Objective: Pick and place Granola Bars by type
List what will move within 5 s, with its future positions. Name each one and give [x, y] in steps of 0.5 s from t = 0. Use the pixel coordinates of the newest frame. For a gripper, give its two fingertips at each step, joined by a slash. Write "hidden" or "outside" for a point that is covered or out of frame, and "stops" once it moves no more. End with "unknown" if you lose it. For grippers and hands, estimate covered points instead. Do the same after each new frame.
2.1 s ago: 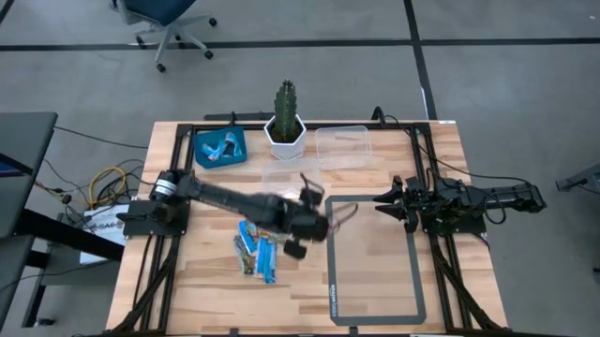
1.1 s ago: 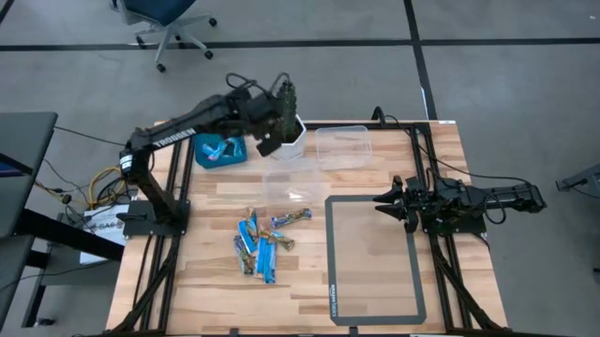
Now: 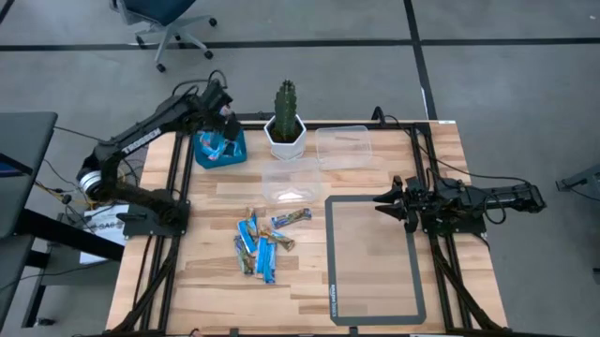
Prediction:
robot's left gripper: [216, 121]/[219, 122] [211, 142]/[214, 142] [207, 142]/[212, 141] [207, 141]/[216, 140] [236, 148]/[243, 152] [243, 195]/[244, 205] [233, 230]/[226, 239] [232, 251]/[223, 257] [243, 256]/[234, 261] [245, 253]/[237, 256] [245, 255]/[240, 257]

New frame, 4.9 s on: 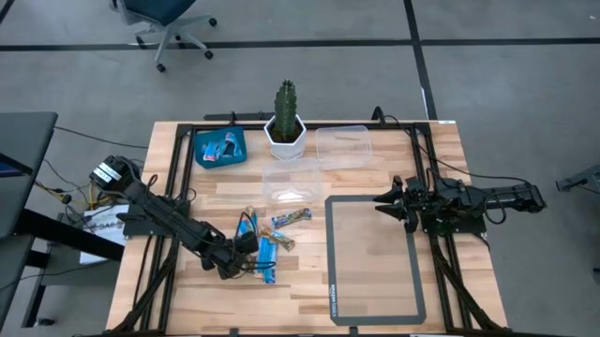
blue and clear nut bar: [244, 255] [243, 254] [237, 244] [252, 216] [279, 181] [294, 169] [294, 170] [292, 174] stops
robot's left gripper: [246, 254]/[240, 257] [241, 253]/[240, 254] [236, 246]/[236, 246] [253, 217]/[253, 217] [281, 178]/[281, 178] [299, 163]/[299, 163] [295, 174]/[295, 174] [292, 172]/[292, 174] [290, 169]/[290, 174] [289, 175]/[290, 181] [286, 208]/[287, 214]

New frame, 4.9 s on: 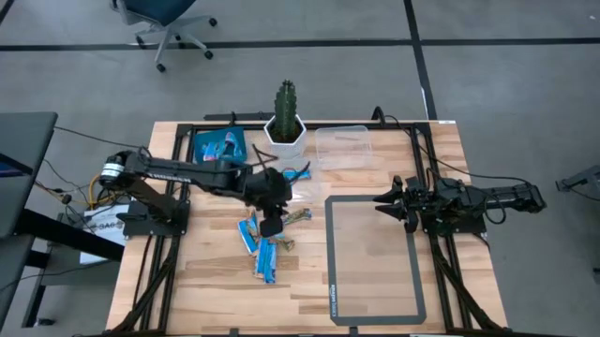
blue and clear nut bar: [292, 218] [292, 218] [292, 218] [292, 218] [291, 218] [291, 218] [291, 217] [289, 198] [286, 178] [292, 183] [296, 188]
robot's left gripper: [287, 205]/[288, 211] [288, 216]/[289, 225] [293, 213]/[295, 221] [291, 213]/[294, 221] [289, 214]/[292, 222] [289, 216]/[291, 222] [291, 216]/[292, 218] [293, 205]/[294, 207] [287, 174]/[288, 176] [285, 174]/[287, 179] [279, 197]/[280, 202]

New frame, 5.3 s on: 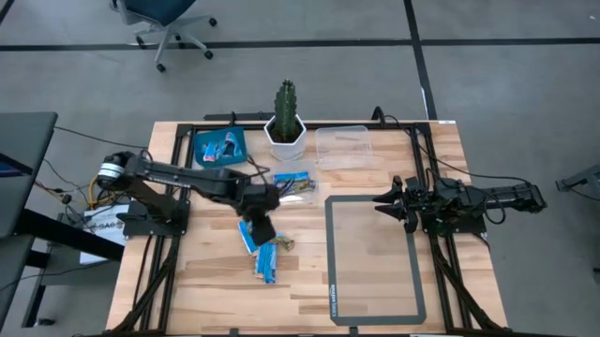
light blue granola bar: [270, 262] [270, 262] [270, 262] [270, 262] [270, 262] [270, 262] [272, 262] [283, 254] [289, 200] [289, 174] [285, 173]
robot's left gripper: [267, 222]/[269, 226] [249, 244]/[252, 249] [265, 252]/[271, 253] [267, 259]/[278, 262] [265, 263]/[277, 266] [267, 264]/[274, 267] [271, 266]/[273, 266] [283, 259]/[284, 259] [288, 211]/[290, 212] [285, 178]/[285, 180] [276, 171]/[277, 172]

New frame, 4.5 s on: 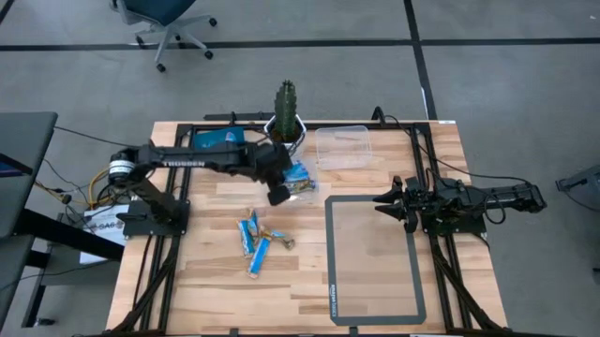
robot's left gripper: [285, 178]/[285, 180] [276, 171]/[277, 172] [279, 169]/[280, 174] [282, 175]/[283, 180] [252, 206]/[252, 211] [235, 222]/[238, 225] [233, 226]/[241, 230] [241, 236]/[252, 237] [244, 240]/[252, 241] stops

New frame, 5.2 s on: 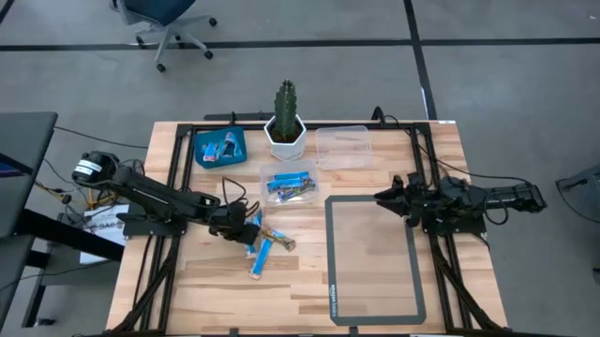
blue and white granola bar: [252, 239] [260, 229] [273, 207] [284, 204] [297, 202] [307, 200] [308, 197] [309, 192] [310, 189] [316, 174] [331, 147]
robot's left gripper: [248, 241]/[251, 241] [258, 231]/[260, 232] [274, 210]/[276, 211] [283, 195]/[284, 196] [301, 205]/[302, 206] [309, 201]/[310, 203] [310, 196]/[310, 198] [311, 192]/[312, 193] [309, 190]/[311, 194] [308, 191]/[311, 198] [307, 196]/[310, 204]
robot's right gripper: [376, 202]/[374, 196] [381, 189]/[378, 188] [371, 191]/[369, 188] [348, 182]/[347, 179] [322, 181]/[323, 178] [307, 185]/[307, 182] [306, 184]/[307, 181] [307, 183]/[307, 181] [307, 183]/[307, 181] [313, 167]/[314, 166] [334, 138]/[336, 137]

